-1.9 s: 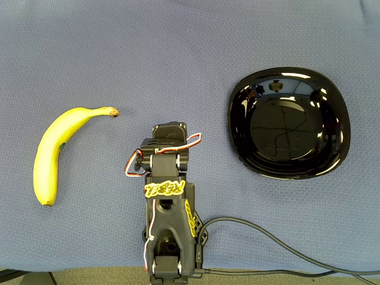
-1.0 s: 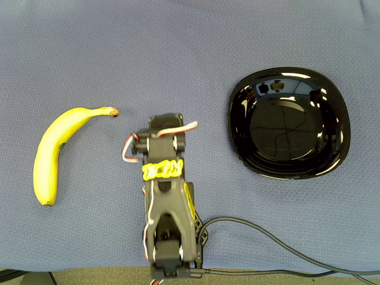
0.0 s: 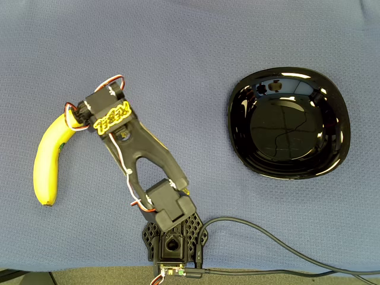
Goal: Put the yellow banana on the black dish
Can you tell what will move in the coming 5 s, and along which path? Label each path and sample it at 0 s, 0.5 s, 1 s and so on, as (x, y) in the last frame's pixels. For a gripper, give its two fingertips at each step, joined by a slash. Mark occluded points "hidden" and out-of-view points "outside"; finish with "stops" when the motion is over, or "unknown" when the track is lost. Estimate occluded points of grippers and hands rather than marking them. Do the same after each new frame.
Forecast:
black robot gripper: (125, 135)/(121, 129) (140, 125)/(137, 119) (142, 101)/(141, 95) (137, 105)/(134, 99) (117, 127)/(112, 120) (90, 123)/(82, 115) (72, 130)/(55, 115) (67, 139)/(39, 120) (70, 143)/(39, 124) (74, 147)/(42, 127) (69, 146)/(40, 127)

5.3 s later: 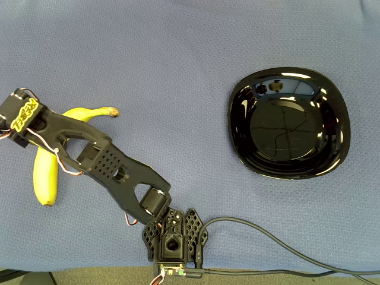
yellow banana: (58, 142) (59, 142) (60, 143) (62, 144) (57, 133) (63, 112) (114, 89) (182, 84) (244, 90) (270, 100) (292, 110)
black robot gripper: (66, 145)/(37, 126) (66, 142)/(40, 125) (68, 142)/(46, 127) (70, 142)/(51, 129) (65, 132)/(47, 118) (70, 114)/(54, 97) (119, 96)/(109, 74) (180, 91)/(180, 68) (237, 96)/(245, 74) (262, 105)/(272, 84) (284, 113)/(296, 94)

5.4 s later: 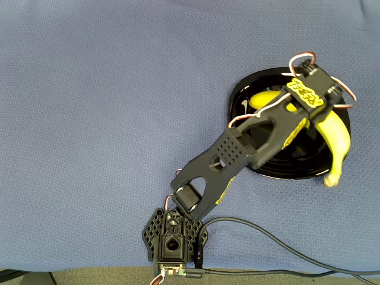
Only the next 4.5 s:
black robot gripper: (303, 121)/(316, 103) (300, 122)/(318, 100) (299, 123)/(319, 99) (292, 119)/(311, 95) (258, 123)/(272, 101) (209, 136)/(216, 115) (177, 144)/(179, 125) (171, 143)/(172, 129) (166, 143)/(165, 133) (162, 142)/(160, 136)

